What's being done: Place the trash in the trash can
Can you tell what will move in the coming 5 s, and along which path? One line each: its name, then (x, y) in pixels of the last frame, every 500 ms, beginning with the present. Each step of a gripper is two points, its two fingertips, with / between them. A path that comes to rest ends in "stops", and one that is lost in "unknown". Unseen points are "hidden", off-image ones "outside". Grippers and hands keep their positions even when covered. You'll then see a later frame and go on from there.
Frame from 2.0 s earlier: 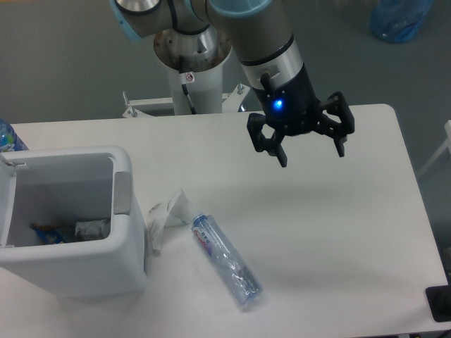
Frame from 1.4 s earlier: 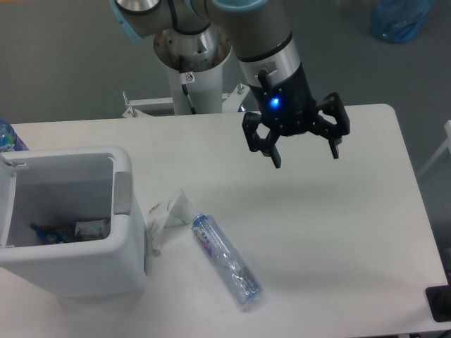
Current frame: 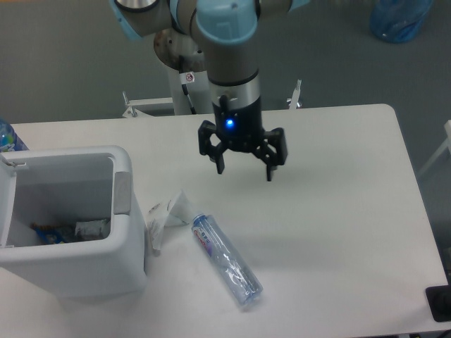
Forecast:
crumpled white wrapper: (167, 218) (167, 218) (167, 218) (167, 218) (167, 219) (166, 221) (173, 218) (201, 209) (231, 203) (247, 199) (192, 200)
gripper: (270, 178)/(225, 172) (234, 180)/(200, 163) (201, 191)/(171, 171) (191, 201)/(161, 181) (185, 201)/(167, 191) (176, 198)/(176, 198) (179, 194)/(179, 194) (204, 174)/(204, 174) (237, 163)/(237, 163) (256, 150)/(256, 150) (220, 141)/(220, 141)

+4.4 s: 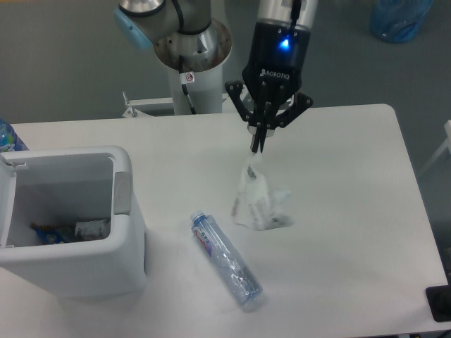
crumpled white wrapper: (259, 199) (205, 200) (150, 200) (94, 201) (59, 211) (79, 224) (83, 224) stops
gripper: (256, 151)/(256, 151) (230, 145)/(230, 145) (162, 149)/(162, 149) (101, 152)/(101, 152) (59, 165)/(59, 165) (76, 181)/(33, 152) (105, 182)/(54, 151) (190, 194)/(134, 180) (262, 214)/(210, 216) (288, 233)/(242, 242) (291, 263)/(250, 275)

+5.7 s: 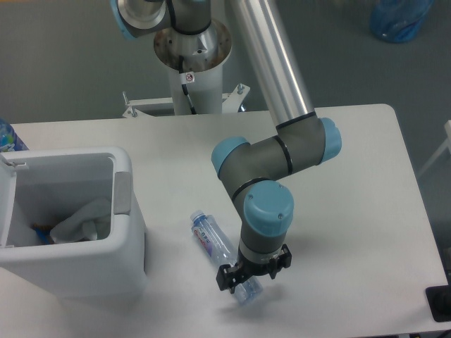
clear plastic bottle: (226, 261) (226, 261) (227, 258) (229, 256) (230, 254) (230, 253) (258, 268) (273, 269) (249, 249) (182, 232) (100, 226)
gripper: (271, 277)/(233, 291) (263, 281)/(226, 294) (265, 283)/(229, 296) (265, 285)/(232, 297) (263, 285)/(238, 295) (261, 286)/(240, 294) (277, 293)/(253, 301) (335, 306)/(302, 314) (302, 274)/(262, 278) (223, 250)/(180, 248) (132, 239)/(87, 233)

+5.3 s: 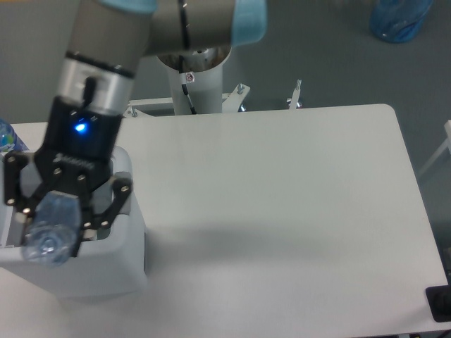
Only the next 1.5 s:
clear plastic bottle: (54, 222) (38, 220) (54, 241) (54, 242)
gripper: (77, 250)/(32, 241) (58, 252)/outside (86, 242)/(13, 226) (208, 221)/(142, 227)

